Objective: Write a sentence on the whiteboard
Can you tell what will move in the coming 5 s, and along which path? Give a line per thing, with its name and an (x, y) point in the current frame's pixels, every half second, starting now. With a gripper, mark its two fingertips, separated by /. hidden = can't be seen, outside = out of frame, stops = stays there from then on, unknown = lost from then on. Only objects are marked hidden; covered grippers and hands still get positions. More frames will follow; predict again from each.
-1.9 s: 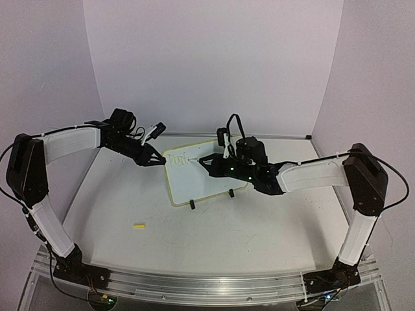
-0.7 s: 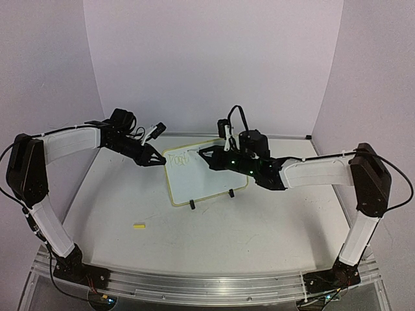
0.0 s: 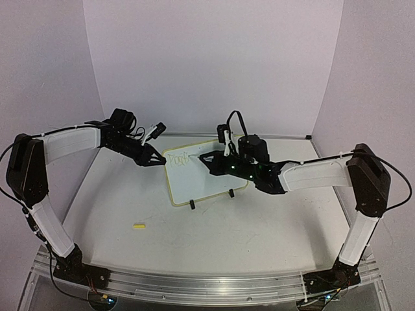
white marker with yellow tip: (200, 157) (201, 156) (201, 155) (202, 158) (203, 161) (204, 158) (204, 156) (208, 152) (210, 153) (209, 154) (208, 156)
right gripper: (199, 158)/(200, 155) (199, 157)/(201, 154) (200, 156)/(201, 153) (201, 159)/(202, 156) (202, 162)/(203, 159) (203, 158)/(204, 156) (203, 156)/(204, 154) (207, 152)/(208, 150) (209, 153)/(210, 151) (208, 154)/(209, 152) (207, 157)/(208, 155)

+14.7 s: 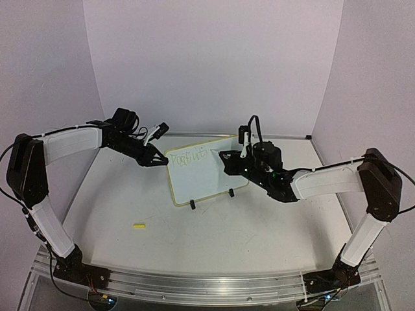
white marker with yellow tip: (220, 154) (219, 155) (215, 162) (213, 165) (219, 157) (228, 154) (232, 151) (233, 149) (234, 152) (233, 148) (232, 143)
right gripper: (219, 154)/(220, 152) (217, 156)/(218, 153) (213, 162)/(215, 160) (212, 165)/(213, 163) (218, 158)/(219, 155) (227, 155)/(228, 152) (231, 152)/(232, 149) (232, 150)/(233, 148) (233, 152)/(234, 150) (233, 148)/(234, 146) (231, 144)/(233, 141)

